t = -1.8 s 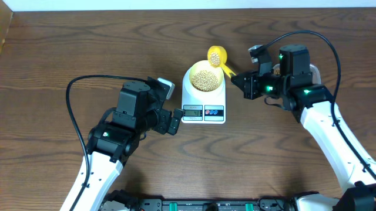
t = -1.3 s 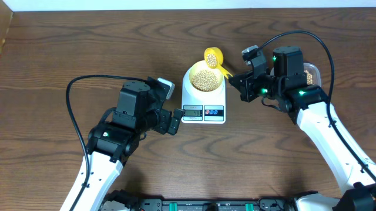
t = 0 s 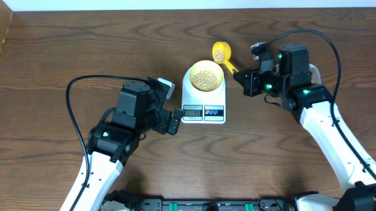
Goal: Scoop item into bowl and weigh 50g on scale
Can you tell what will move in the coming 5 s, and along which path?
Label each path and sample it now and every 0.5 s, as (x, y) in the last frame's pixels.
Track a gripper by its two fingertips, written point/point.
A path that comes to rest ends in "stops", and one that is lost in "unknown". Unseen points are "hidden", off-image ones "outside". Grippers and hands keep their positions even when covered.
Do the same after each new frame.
yellow measuring scoop: (226, 58) (226, 58) (222, 61) (218, 62) stops

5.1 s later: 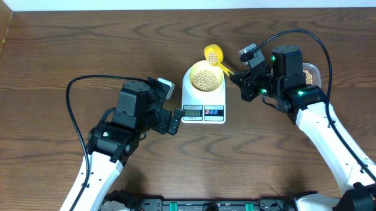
yellow measuring scoop: (219, 60) (219, 59) (219, 59) (218, 60) (217, 60) (216, 63) (218, 58) (225, 54) (241, 45) (274, 48) (299, 67)
robot's right gripper: (232, 77)/(232, 77) (232, 76)/(232, 76) (232, 76)/(232, 76) (231, 77)/(231, 77) (231, 77)/(231, 77) (230, 79)/(230, 79) (230, 77)/(230, 77) (236, 70)/(236, 70) (251, 64)/(251, 64) (283, 64)/(283, 64) (299, 83)/(299, 83)

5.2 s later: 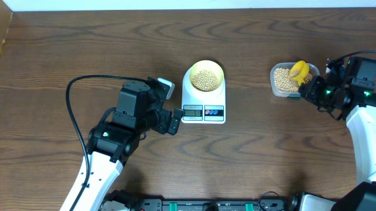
yellow measuring scoop: (301, 74) (301, 76) (301, 75) (268, 51) (223, 53) (209, 69) (212, 74) (213, 74) (210, 77) stops
robot's right gripper: (301, 88)/(301, 88) (303, 93)/(303, 93) (303, 93)/(303, 93) (279, 56)/(279, 56) (226, 73)/(226, 73) (222, 83)/(222, 83) (224, 88)/(224, 88) (227, 87)/(227, 87) (221, 91)/(221, 91) stops

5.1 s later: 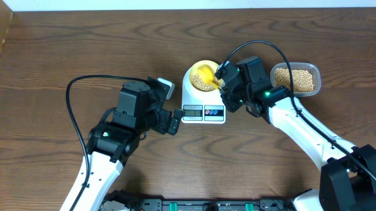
yellow measuring scoop: (210, 77) (207, 80) (206, 78) (206, 77) (208, 74) (211, 66) (257, 54) (297, 62) (311, 76) (310, 81) (309, 84)
robot's right gripper: (222, 92)/(222, 92) (219, 93)/(219, 93) (216, 94)/(216, 94) (219, 91)/(219, 91) (220, 89)/(220, 89) (224, 83)/(224, 83) (267, 74)/(267, 74) (301, 82)/(301, 82) (313, 95)/(313, 95) (313, 97)/(313, 97) (308, 97)/(311, 97)

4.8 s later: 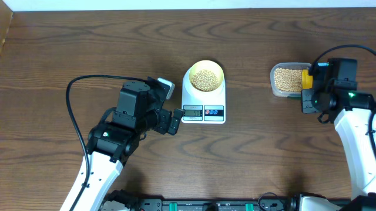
robot's right gripper: (311, 98)/(311, 98) (296, 98)/(314, 97) (294, 100)/(326, 99) (297, 96)/(330, 99) (313, 87)/(350, 93) (311, 103)/(351, 103) (310, 106)/(351, 107) (309, 108)/(350, 109) (303, 120)/(342, 121) (289, 119)/(328, 112) (281, 118)/(317, 111)

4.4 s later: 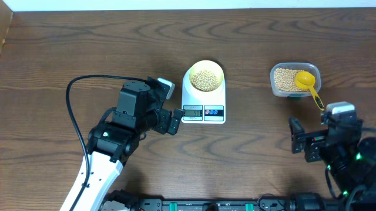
robot's right gripper: (291, 119)/(331, 111) (282, 118)/(319, 111) (278, 118)/(314, 112) (286, 115)/(322, 114) (293, 116)/(328, 119) stops

